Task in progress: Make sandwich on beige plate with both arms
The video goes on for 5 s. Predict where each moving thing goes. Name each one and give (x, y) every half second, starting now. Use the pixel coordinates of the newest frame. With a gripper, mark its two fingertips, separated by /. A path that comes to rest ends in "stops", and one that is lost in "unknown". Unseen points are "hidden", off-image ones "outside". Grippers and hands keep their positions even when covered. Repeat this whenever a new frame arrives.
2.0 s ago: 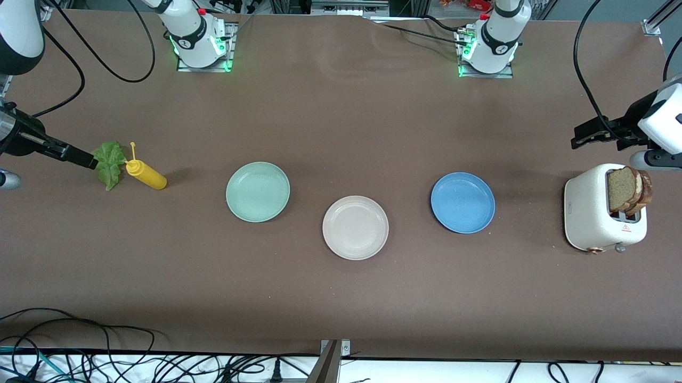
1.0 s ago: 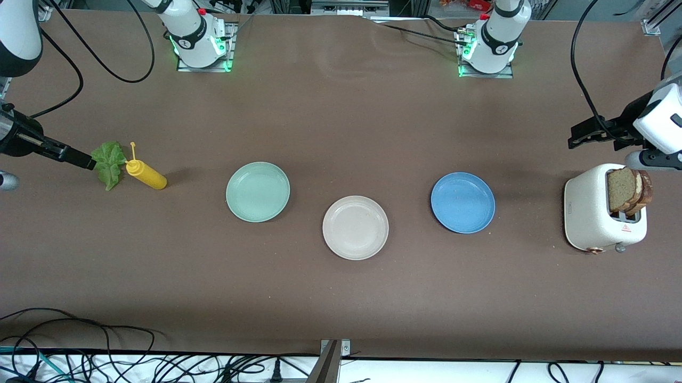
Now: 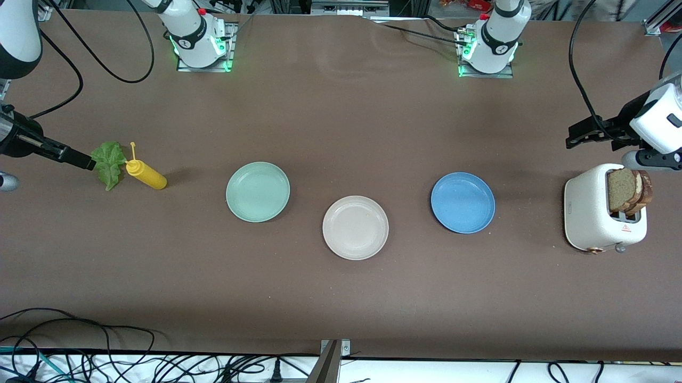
robot's left gripper: (569, 144)/(611, 146) (568, 144)/(610, 146) (567, 145)/(608, 147) (565, 145)/(606, 148) (564, 145)/(605, 148) (563, 145)/(604, 148) (563, 146)/(604, 148) (563, 146)/(604, 148) (581, 160)/(621, 163) (616, 176)/(654, 181) (618, 188)/(653, 195)
robot's right gripper: (55, 152)/(91, 166) (50, 152)/(87, 166) (50, 152)/(86, 166) (49, 152)/(85, 166) (50, 153)/(86, 167) (48, 153)/(85, 167) (49, 154)/(86, 168) (33, 150)/(70, 166) (11, 144)/(46, 161) (25, 147)/(58, 163) (50, 147)/(80, 162)

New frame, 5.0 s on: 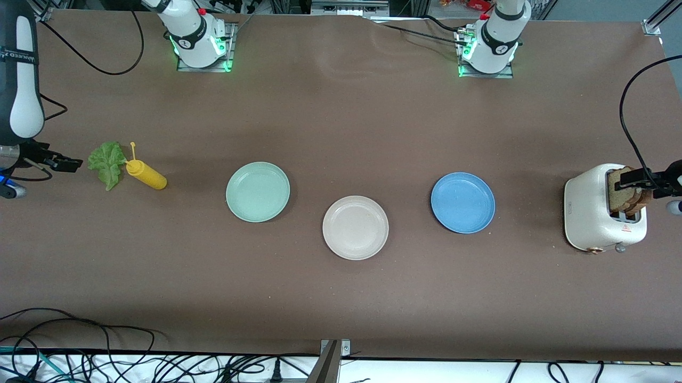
light brown bread slice: (623, 190) (623, 190) (623, 190) (623, 190) (621, 190) (621, 190) (629, 193) (597, 189) (544, 186) (441, 181) (391, 194)
green lettuce leaf: (108, 164) (108, 164) (108, 164) (108, 164) (108, 164) (108, 164) (108, 162) (105, 161) (96, 160) (65, 154) (40, 140)
robot's left gripper: (617, 187)/(653, 194) (615, 191)/(650, 197) (609, 192)/(642, 198) (606, 190)/(638, 195) (601, 185)/(627, 191) (613, 187)/(618, 188) (640, 190)/(646, 192) (646, 184)/(650, 186) (553, 181)/(556, 183) (446, 179)/(449, 180) (393, 196)/(396, 196)
robot's right gripper: (48, 148)/(78, 163) (56, 145)/(85, 158) (71, 146)/(98, 158) (78, 146)/(104, 157) (83, 146)/(109, 156) (85, 147)/(110, 157) (89, 147)/(112, 157) (99, 151)/(107, 154) (94, 152)/(96, 153) (63, 144)/(65, 145) (35, 127)/(38, 127)

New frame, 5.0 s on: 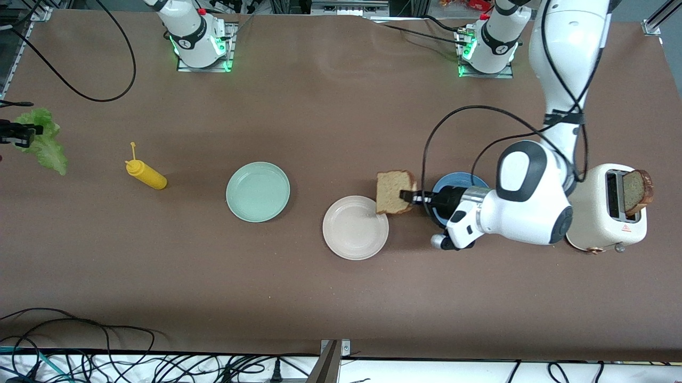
light brown bread slice: (395, 193) (355, 212) (348, 215) (344, 218) (343, 220) (349, 223) (357, 227) stops
green lettuce leaf: (42, 140) (21, 134) (16, 133) (15, 137) (19, 144) (21, 146) (22, 147) (25, 148) (51, 156) (117, 181) (207, 204)
robot's left gripper: (398, 194)/(401, 194) (359, 212)/(361, 211) (351, 215)/(354, 214) (347, 218)/(349, 217) (347, 220)/(350, 219) (344, 223)/(360, 219) (361, 225)/(385, 222) (390, 219)/(416, 217) (430, 213)/(459, 212) (468, 213)/(501, 213) (503, 212)/(536, 213)
robot's right gripper: (38, 128)/(40, 129) (14, 120)/(17, 120) (4, 111)/(7, 111) (6, 119)/(9, 120) (14, 129)/(17, 130) (16, 130)/(18, 131) (16, 131)/(19, 131) (19, 131)/(22, 132) (50, 139)/(52, 140) (119, 166)/(121, 168) (211, 192)/(212, 194)

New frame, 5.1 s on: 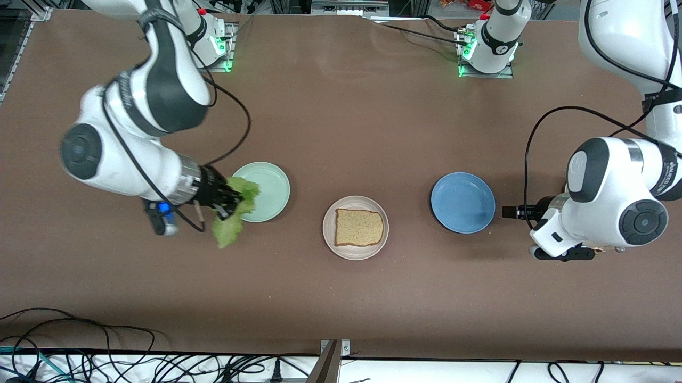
green lettuce leaf: (233, 211) (314, 215) (350, 215) (352, 221) (351, 226) stops
robot's left gripper: (506, 210)/(540, 210) (527, 188)/(564, 188) (553, 161)/(592, 160) (565, 142)/(607, 141) (560, 145)/(601, 144) (558, 145)/(598, 144) (558, 146)/(599, 146) (560, 150)/(600, 149) (565, 151)/(605, 149) stops
robot's right gripper: (239, 198)/(240, 200) (326, 204)/(326, 206) (359, 204)/(359, 205) (357, 212)/(358, 214) (356, 219)/(357, 221) (354, 217)/(358, 228) (346, 205)/(354, 232) (274, 187)/(285, 220) (145, 147)/(171, 172) (40, 127)/(83, 141) (53, 161)/(94, 168)

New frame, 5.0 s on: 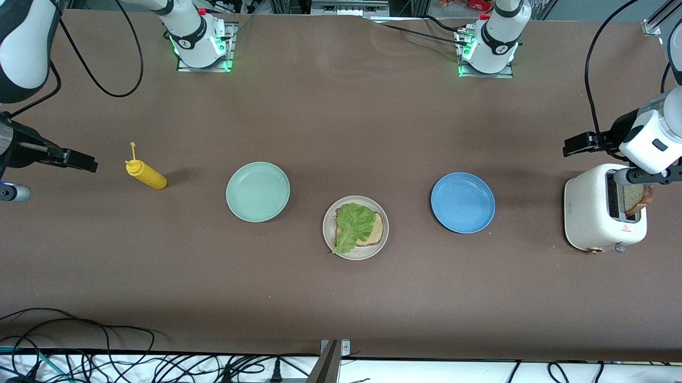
robot's right gripper: (52, 160)/(93, 167) (39, 165)/(81, 169) (38, 169)/(77, 173) (33, 173)/(71, 176) (18, 167)/(59, 168) (15, 163)/(56, 164) (8, 156)/(51, 158) outside/(16, 134) outside/(25, 136) (3, 146)/(44, 149) (17, 153)/(58, 152)

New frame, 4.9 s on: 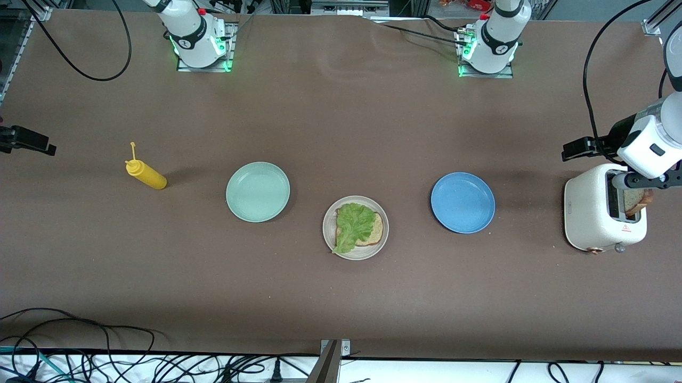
yellow mustard bottle: (146, 173) (146, 173) (146, 173) (146, 173) (146, 173) (146, 173) (146, 173) (146, 180) (147, 189) (158, 202) (191, 211)
robot's right gripper: (11, 149)/(52, 151) (32, 167)/(69, 154) (62, 175)/(83, 151) (85, 181)/(97, 153) (105, 176)/(114, 148) (125, 183)/(132, 156) (139, 187)/(146, 160) (152, 192)/(158, 167) (161, 197)/(164, 188) (171, 208)/(173, 202) (189, 215)/(191, 209)

